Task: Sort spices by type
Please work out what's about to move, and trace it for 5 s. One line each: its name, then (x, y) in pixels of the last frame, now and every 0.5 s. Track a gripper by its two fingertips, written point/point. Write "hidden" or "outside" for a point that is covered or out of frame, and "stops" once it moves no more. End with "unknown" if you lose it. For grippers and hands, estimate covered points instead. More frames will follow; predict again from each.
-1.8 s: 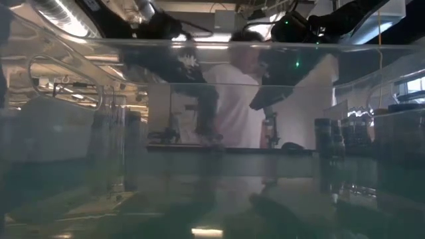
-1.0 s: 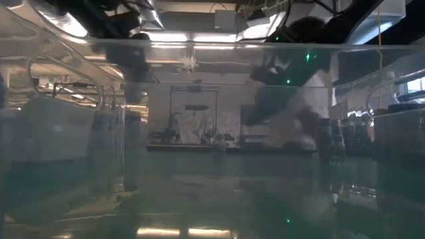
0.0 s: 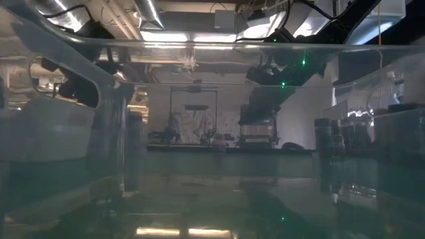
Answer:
dark spice bottle: (106, 123) (104, 131) stops
translucent plastic bin: (406, 137) (406, 137) (406, 137) (406, 137) (406, 137) (406, 137) (406, 137) (409, 137) (414, 136) (419, 136) (420, 135)
robot's left gripper: (108, 109)/(121, 111) (104, 112)/(119, 115) (118, 84)/(132, 88) (164, 72)/(169, 65) (178, 104)/(181, 100) (178, 111)/(181, 108) stops
robot's right gripper: (240, 124)/(247, 122) (240, 123)/(246, 122) (239, 123)/(245, 122) (246, 103)/(250, 105) (318, 77)/(325, 83) (376, 85)/(384, 87) (400, 99)/(401, 99) (392, 111)/(392, 111) (359, 118)/(359, 118) (342, 108)/(342, 108) (364, 121)/(370, 120)

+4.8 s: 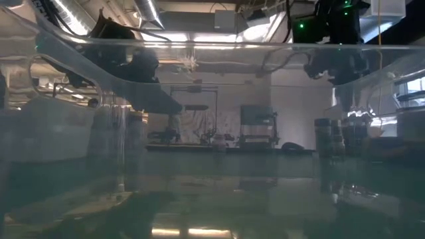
brown spice bottle: (385, 148) (385, 148) (385, 148) (371, 148) (362, 148) (360, 148) (350, 144) (310, 139) (251, 135) (218, 133) (224, 133)
robot's left gripper: (177, 112)/(181, 109) (178, 112)/(181, 109) (178, 112)/(181, 109) (178, 112)/(181, 109) (177, 112)/(180, 110) (177, 113)/(180, 110) (177, 113)/(180, 110) (177, 113)/(180, 110) (179, 110)/(182, 107) (179, 106)/(182, 102) (181, 98)/(187, 91)
robot's right gripper: (353, 111)/(356, 111) (371, 137)/(381, 132) (373, 153)/(378, 147) (354, 144)/(358, 141) (318, 127)/(319, 127) (350, 139)/(357, 134) (354, 157)/(360, 153) (263, 130)/(269, 132) (215, 126)/(222, 129) (208, 134)/(215, 136) (217, 127)/(225, 127)

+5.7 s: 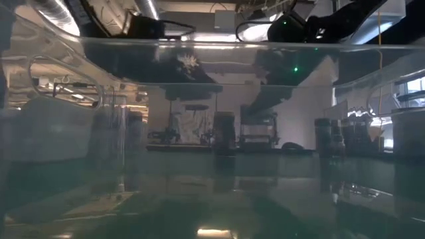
brown spice bottle: (224, 133) (224, 133) (224, 133) (218, 120) (190, 93) (144, 93) (124, 97) (120, 104) (124, 115) (130, 127) (134, 134)
robot's left gripper: (212, 96)/(222, 90) (224, 113)/(235, 110) (228, 119)/(238, 118) (228, 109)/(234, 109) (197, 77)/(204, 77) (146, 76)/(156, 75) (128, 85)/(139, 85) (122, 98)/(133, 98) (126, 104)/(136, 105) (129, 114)/(139, 115) (128, 119)/(139, 120)

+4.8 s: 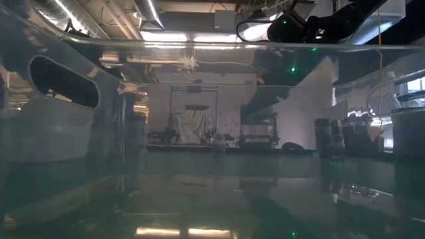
robot's left gripper: (129, 120)/(138, 121) (128, 118)/(139, 120) (128, 109)/(142, 111) (144, 81)/(156, 74) (159, 88)/(165, 80) stops
robot's right gripper: (246, 113)/(252, 112) (246, 113)/(252, 112) (246, 113)/(251, 111) (243, 110)/(249, 109) (258, 98)/(262, 100) (341, 77)/(346, 78) (408, 88)/(397, 88) outside outside outside outside

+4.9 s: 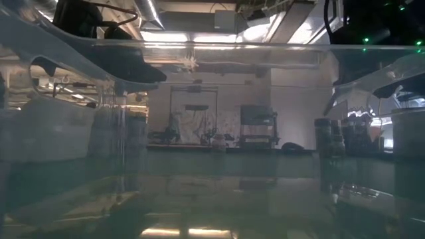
tall dark red spice bottle: hidden (362, 131) (330, 128) (319, 128) (311, 130) (309, 131) stops
robot's left gripper: (159, 86)/(165, 78) (159, 86)/(165, 78) (165, 82)/(170, 74) (175, 96)/(181, 91) (174, 98)/(180, 94) (174, 98)/(180, 94) (175, 97)/(181, 93) (199, 83)/(206, 77) (250, 86)/(257, 78) (292, 89)/(300, 82) (304, 81)/(316, 73)
robot's right gripper: outside (391, 102)/(380, 99) (346, 110)/(336, 106) (317, 100)/(312, 97) (325, 112)/(319, 112) (317, 113)/(310, 113) (314, 71)/(311, 74) (325, 71)/(326, 75) (311, 71)/(314, 74) (311, 74)/(315, 74) (314, 77)/(317, 76)

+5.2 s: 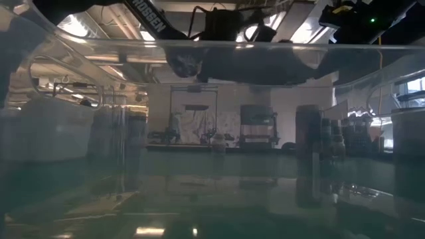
tall dark red spice bottle: (308, 131) (308, 131) (308, 131) (308, 131) (308, 131) (307, 130) (256, 104) (195, 80) (144, 87) (103, 94) (105, 102)
robot's left gripper: (306, 77)/(318, 71) (310, 72)/(323, 66) (307, 79)/(324, 70) (307, 91)/(325, 86) (307, 115)/(326, 113) (312, 111)/(323, 110) (281, 77)/(289, 77) (195, 61)/(204, 62) (111, 70)/(124, 73) (94, 92)/(107, 99) (84, 102)/(104, 111)

